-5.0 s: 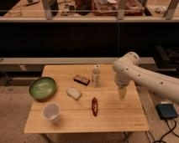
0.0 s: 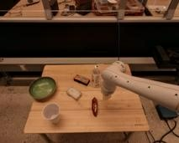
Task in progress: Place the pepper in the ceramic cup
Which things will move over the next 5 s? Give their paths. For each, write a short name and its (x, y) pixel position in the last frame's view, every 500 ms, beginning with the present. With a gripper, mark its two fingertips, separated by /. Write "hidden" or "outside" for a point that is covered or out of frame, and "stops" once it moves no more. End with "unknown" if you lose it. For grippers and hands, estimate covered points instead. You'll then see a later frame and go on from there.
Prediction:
robot's right gripper: (103, 100)/(100, 90) (101, 102)/(98, 92) (101, 103)/(98, 93) (101, 105)/(98, 94) (103, 106)/(93, 90) (102, 104)/(86, 95) (99, 105)/(89, 97) (100, 105)/(87, 96) (100, 106)/(85, 97) (98, 107)/(82, 100) (97, 108)/(83, 103)

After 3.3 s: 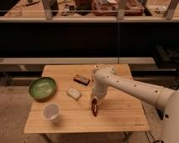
red pepper: (95, 107) (95, 107) (95, 107) (95, 107) (95, 106) (94, 105) (94, 105) (94, 104) (94, 103) (94, 102) (93, 101)
robot's right gripper: (98, 105)/(89, 98) (101, 106)/(85, 96) (99, 107)/(83, 99) (98, 108)/(82, 103) (94, 106)/(86, 103) (94, 107)/(87, 104) (94, 107)/(87, 104) (94, 106)/(87, 103) (94, 106)/(87, 103) (94, 106)/(87, 103) (94, 105)/(87, 101)

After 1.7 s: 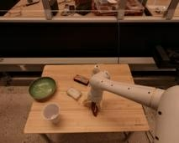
red pepper: (95, 107) (95, 106) (94, 105) (94, 104) (94, 103) (94, 103) (93, 102) (93, 101) (93, 100) (93, 99) (93, 98)
robot's right gripper: (97, 108)/(83, 103) (94, 107)/(87, 104) (94, 107)/(87, 104) (94, 106)/(87, 104) (94, 106)/(87, 103) (95, 106)/(87, 103) (94, 106)/(87, 103) (95, 104)/(87, 101) (94, 103)/(87, 100) (97, 103)/(89, 100) (94, 99)/(86, 96)

